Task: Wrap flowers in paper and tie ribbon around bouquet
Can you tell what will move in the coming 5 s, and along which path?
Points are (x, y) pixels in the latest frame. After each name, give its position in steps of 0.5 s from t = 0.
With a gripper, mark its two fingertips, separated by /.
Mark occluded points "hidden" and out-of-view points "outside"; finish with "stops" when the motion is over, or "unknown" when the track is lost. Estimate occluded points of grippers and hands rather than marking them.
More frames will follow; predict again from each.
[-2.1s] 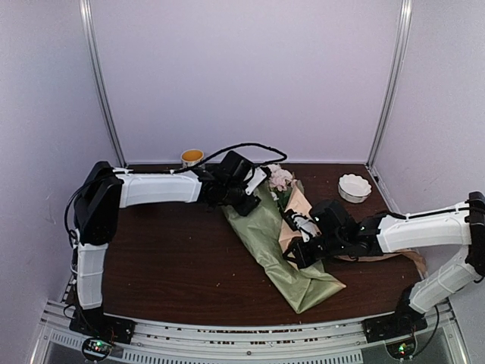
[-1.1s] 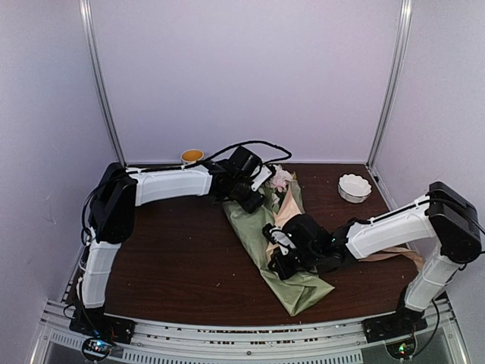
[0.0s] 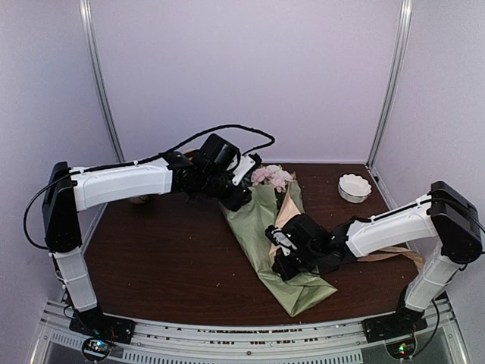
robot's left gripper: (236, 188)/(249, 200) (240, 193)/(253, 203) (240, 195)/(253, 205) (253, 194)/(266, 203) (254, 201)/(265, 209) (253, 191)/(266, 200) (269, 179)/(283, 189) (276, 206)/(291, 215) (276, 214)/(276, 214) (262, 211)/(262, 211) (263, 210)/(263, 210)
robot's right gripper: (273, 270)/(274, 269) (273, 269)/(273, 268) (274, 264)/(274, 263) (277, 260)/(277, 260) (271, 257)/(272, 256) (272, 269)/(272, 268) (273, 270)/(274, 269) (273, 271)/(273, 271) (272, 272)/(274, 269) (271, 266)/(279, 256) (303, 282)/(317, 275)

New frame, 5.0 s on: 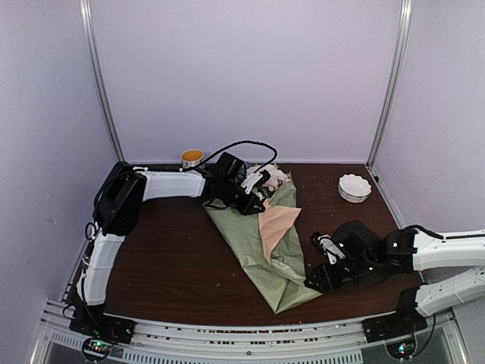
robot's left gripper: (263, 210)/(263, 210) (263, 211)/(263, 211) (261, 210)/(261, 210) (260, 210)/(260, 210) (259, 209)/(259, 209) (259, 209)/(259, 209) (259, 209)/(259, 209) (259, 210)/(259, 210) (259, 210)/(259, 210) (255, 206)/(259, 210) (247, 184)/(256, 191)
robot's right gripper: (306, 284)/(320, 278) (303, 290)/(317, 285) (315, 291)/(328, 283) (321, 294)/(334, 285) (311, 268)/(323, 263) (297, 254)/(308, 249) (289, 201)/(299, 201) (286, 204)/(297, 205) (285, 208)/(285, 208) (273, 210)/(273, 210) (268, 226)/(269, 226)

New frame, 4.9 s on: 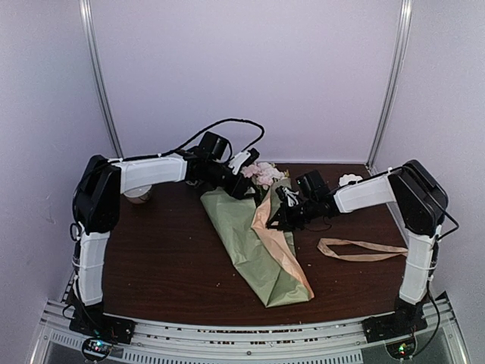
green and peach wrapping paper: (259, 243) (259, 240) (258, 240) (260, 242) (261, 242) (258, 239) (258, 237) (257, 237) (257, 236) stops
robot's left gripper: (250, 187)/(258, 194) (204, 190)/(218, 199) (224, 192)/(227, 195) (228, 200)/(228, 200) (231, 200)/(231, 200) (223, 192)/(231, 197) (211, 194)/(222, 201) (223, 211)/(231, 216) (229, 214)/(229, 214) (229, 219)/(229, 219) (230, 221)/(230, 221)
robot's right gripper: (268, 226)/(268, 226) (268, 225)/(268, 225) (266, 217)/(266, 217) (244, 193)/(244, 193) (228, 201)/(229, 201) (230, 201)/(230, 201) (229, 201)/(230, 201) (229, 201)/(230, 201) (229, 194)/(234, 196) (261, 251)/(273, 240) (279, 293)/(290, 279)

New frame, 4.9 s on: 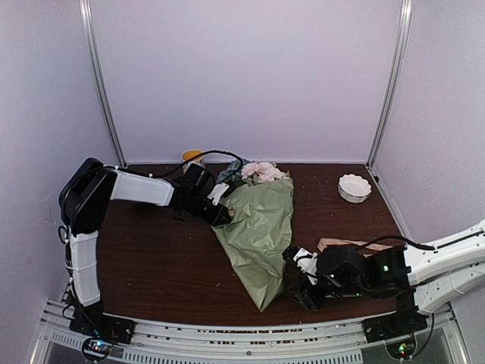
robot's right gripper: (284, 294)/(296, 279) (271, 299)/(282, 284) (280, 290)/(288, 281) (255, 287)/(260, 279) (269, 300)/(271, 296) (289, 313)/(292, 309) (291, 271)/(295, 268) (267, 296)/(269, 293) (268, 300)/(271, 296) stops

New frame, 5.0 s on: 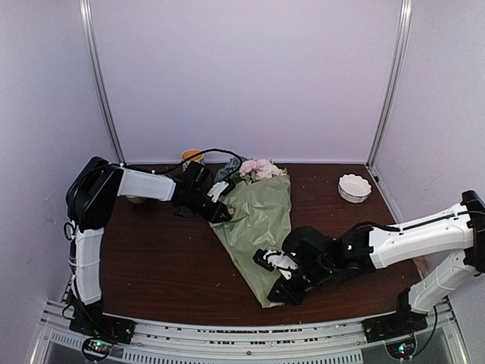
peach ribbon: (374, 253) (374, 253) (374, 253) (374, 253) (371, 255) (355, 237) (341, 223) (342, 244) (343, 263) stops
robot's right gripper: (269, 299)/(271, 295) (272, 302)/(275, 299) (303, 256)/(314, 251) (318, 254)/(331, 248) (306, 238)/(307, 238) (376, 77)/(376, 77) (371, 144)/(372, 144) (378, 202)/(390, 205) (299, 215)/(311, 217) (271, 230)/(282, 233) (282, 227)/(294, 230)

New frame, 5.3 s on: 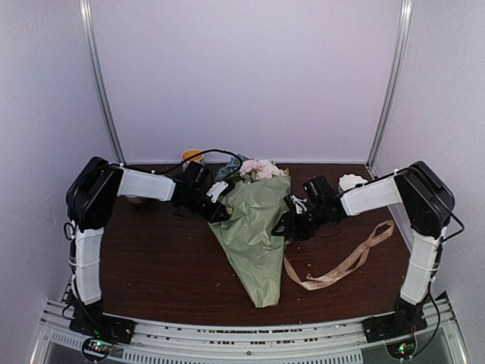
robot's left gripper: (227, 218)/(227, 218) (226, 219)/(226, 219) (226, 218)/(226, 218) (191, 199)/(196, 200) (230, 207)/(233, 210) (222, 226)/(224, 227) stops
robot's right gripper: (273, 232)/(284, 236) (284, 226)/(296, 228) (253, 275)/(259, 270) (253, 286)/(259, 280) (252, 287)/(257, 281) (250, 306)/(255, 299) (259, 289)/(264, 284) (269, 252)/(274, 250) (296, 249)/(302, 246) (260, 293)/(263, 289) (278, 292)/(281, 287)

